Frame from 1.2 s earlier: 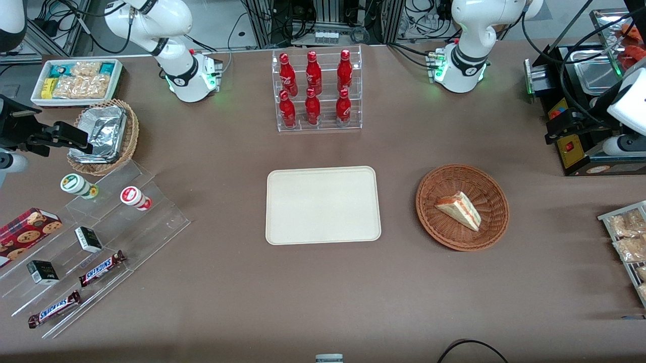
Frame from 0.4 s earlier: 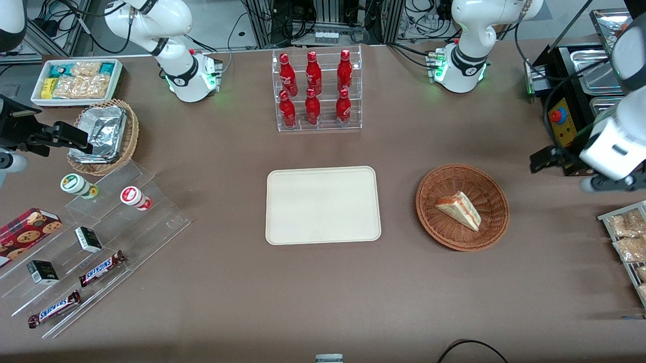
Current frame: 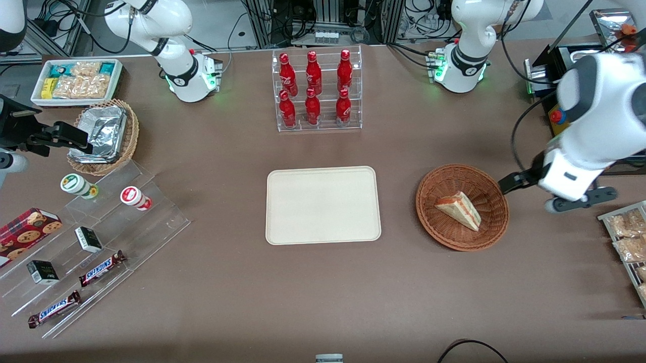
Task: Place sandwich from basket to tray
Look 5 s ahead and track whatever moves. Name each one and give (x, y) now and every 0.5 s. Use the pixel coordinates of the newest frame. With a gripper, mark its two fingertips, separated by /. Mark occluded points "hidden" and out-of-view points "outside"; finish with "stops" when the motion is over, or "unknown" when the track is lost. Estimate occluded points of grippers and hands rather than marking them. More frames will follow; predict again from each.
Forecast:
triangular sandwich: (459, 210) (459, 210) (459, 210) (459, 210) (460, 211) (462, 213) (426, 208) (381, 203) (354, 202) (327, 201) (321, 201)
gripper: (504, 191)/(537, 183) (467, 206)/(488, 188) (460, 209)/(475, 188) (453, 210)/(466, 189) (452, 210)/(460, 198) (461, 207)/(466, 201) (420, 195)/(424, 192) (362, 181)/(367, 180) (328, 184)/(333, 184) (321, 186)/(325, 186) (320, 187)/(325, 187)

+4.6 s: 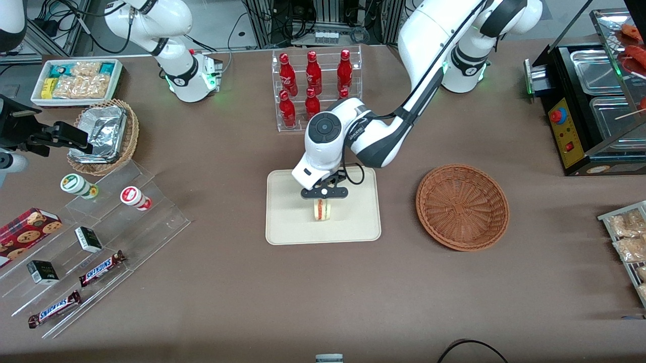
gripper: (320, 186)/(325, 186) (320, 187)/(325, 187) (317, 191)/(321, 190) (312, 191)/(325, 191) (302, 189)/(330, 188) (348, 187)/(381, 180) (424, 181)/(459, 172) (493, 167)/(532, 160) (532, 153)/(572, 150) (527, 154)/(569, 153) (543, 165)/(585, 163)

